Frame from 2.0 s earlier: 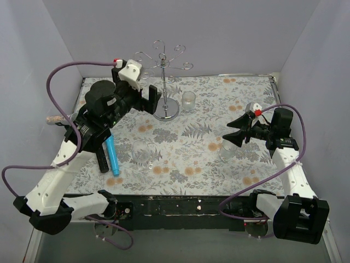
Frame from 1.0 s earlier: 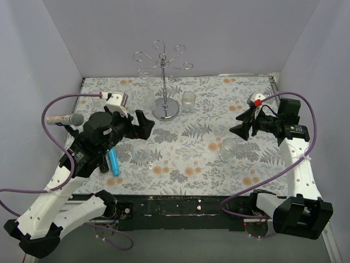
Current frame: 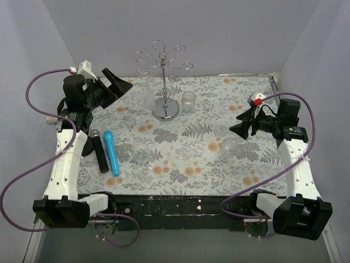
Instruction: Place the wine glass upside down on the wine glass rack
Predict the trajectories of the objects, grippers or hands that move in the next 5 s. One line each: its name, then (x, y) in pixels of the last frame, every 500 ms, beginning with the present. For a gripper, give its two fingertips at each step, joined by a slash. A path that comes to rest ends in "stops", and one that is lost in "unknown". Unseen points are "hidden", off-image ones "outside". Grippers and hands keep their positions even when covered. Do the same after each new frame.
robot's left gripper: (119, 95)/(132, 85) (107, 87)/(122, 74) (100, 86)/(119, 79) (101, 90)/(120, 84) (97, 90)/(117, 86) (100, 93)/(113, 91) (102, 95)/(110, 94) (102, 96)/(106, 95) (103, 98)/(105, 97) stops
robot's right gripper: (229, 128)/(236, 117) (227, 130)/(232, 121) (226, 132)/(231, 122) stops

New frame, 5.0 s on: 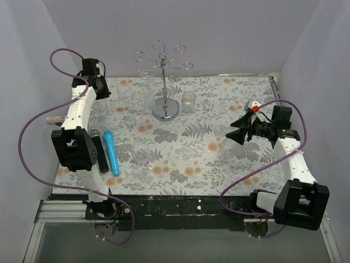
clear wine glass: (100, 109) (101, 110) (108, 110) (120, 112) (137, 112) (158, 114) (169, 117) (178, 120) (180, 120) (180, 122) (180, 127)
robot's left gripper: (104, 97)/(106, 97) (105, 98)/(106, 98) (109, 97)/(110, 97) (119, 102)/(119, 102) (136, 101)/(137, 100) (153, 105)/(153, 105) (165, 107)/(165, 106) (175, 110)/(175, 109) (177, 109)/(178, 108) (177, 111)/(178, 111) (162, 110)/(176, 107)
robot's right gripper: (226, 134)/(230, 124) (226, 134)/(230, 124) (225, 135)/(230, 125) (225, 136)/(230, 126) (225, 136)/(230, 126) (224, 136)/(229, 126) (208, 131)/(211, 121) (197, 130)/(203, 129) (194, 130)/(197, 130) (196, 130)/(196, 130) (200, 129)/(200, 129)

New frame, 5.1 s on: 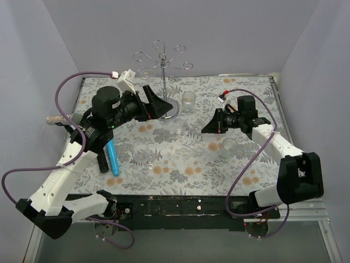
clear wine glass: (180, 129) (196, 134) (208, 133) (203, 128) (196, 120) (186, 106) (180, 93) (174, 89) (171, 88) (169, 87) (167, 87)
robot's left gripper: (156, 108)/(172, 105) (127, 111)/(146, 111) (120, 115)/(141, 115) (117, 120)/(138, 119) (119, 121)/(140, 120) (115, 121)/(136, 120) (114, 122)/(135, 121) stops
robot's right gripper: (202, 130)/(202, 130) (221, 117)/(221, 117) (234, 103)/(234, 103) (227, 92)/(227, 92) (207, 89)/(207, 89) (189, 80)/(189, 80) (185, 74)/(185, 74) (182, 74)/(182, 74) (178, 74)/(178, 74) (174, 74)/(174, 74) (171, 74)/(171, 74)

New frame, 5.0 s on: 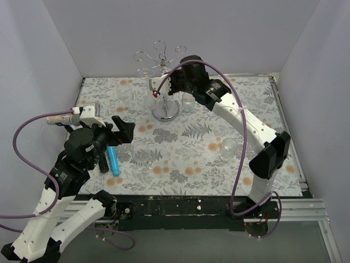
robot's left gripper: (113, 124)/(134, 123) (112, 125)/(133, 123) (112, 125)/(133, 123) (112, 125)/(133, 124) (112, 126)/(133, 124) (112, 126)/(133, 124) (113, 126)/(134, 124) (115, 126)/(135, 125) (120, 130)/(139, 130) (124, 132)/(143, 132) (126, 133)/(144, 133)
robot's right gripper: (171, 74)/(171, 74) (168, 76)/(168, 76) (171, 75)/(171, 75) (175, 79)/(175, 79) (176, 80)/(176, 78) (177, 82)/(177, 76) (179, 86)/(179, 72) (184, 91)/(184, 76) (190, 95)/(190, 79) (203, 93)/(205, 75) (219, 100)/(226, 82)

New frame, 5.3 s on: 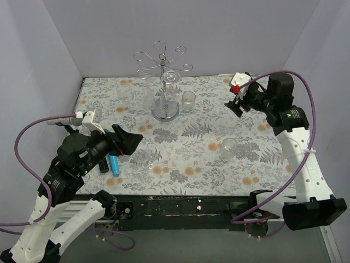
clear wine glass: (142, 154) (142, 154) (142, 154) (142, 154) (142, 154) (142, 154) (142, 154) (142, 154) (145, 156) (150, 155) (160, 145)
robot's left gripper: (125, 134)/(142, 135) (128, 137)/(144, 139) (129, 139)/(146, 140) (134, 144)/(151, 143) (132, 150)/(150, 147) (138, 147)/(156, 143) (143, 147)/(155, 146) (148, 149)/(153, 148) (150, 149)/(150, 149) (152, 146)/(152, 146) (161, 136)/(162, 136)
robot's right gripper: (224, 103)/(234, 86) (229, 114)/(240, 101) (224, 128)/(233, 117) (224, 129)/(232, 118) (224, 130)/(232, 119) (224, 130)/(232, 118) (224, 130)/(232, 118) (224, 130)/(233, 118) (224, 130)/(233, 118) (224, 130)/(232, 119) (213, 134)/(218, 124)

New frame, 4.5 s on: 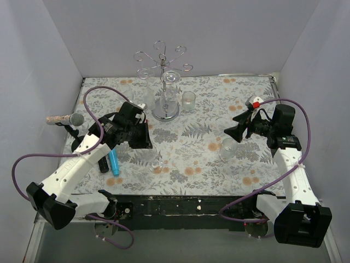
clear wine glass: (149, 156) (160, 146) (169, 137) (170, 135) (171, 134) (172, 133) (170, 135) (177, 142) (189, 140) (202, 131) (209, 126)
robot's left gripper: (151, 147)/(152, 147) (160, 137)/(161, 137) (167, 128)/(168, 128) (168, 126)/(169, 126) (169, 126)/(170, 126) (169, 127)/(169, 127) (155, 125)/(170, 123) (137, 121)/(154, 120) (127, 123)/(145, 122) (124, 126)/(142, 124) (124, 125)/(142, 124)
robot's right gripper: (224, 130)/(233, 118) (215, 134)/(221, 123) (194, 136)/(199, 130) (184, 141)/(190, 141) (181, 142)/(184, 143) (184, 141)/(184, 141) (187, 137)/(187, 137) (198, 136)/(198, 136) (210, 127)/(210, 127) (224, 115)/(224, 115) (234, 99)/(234, 99)

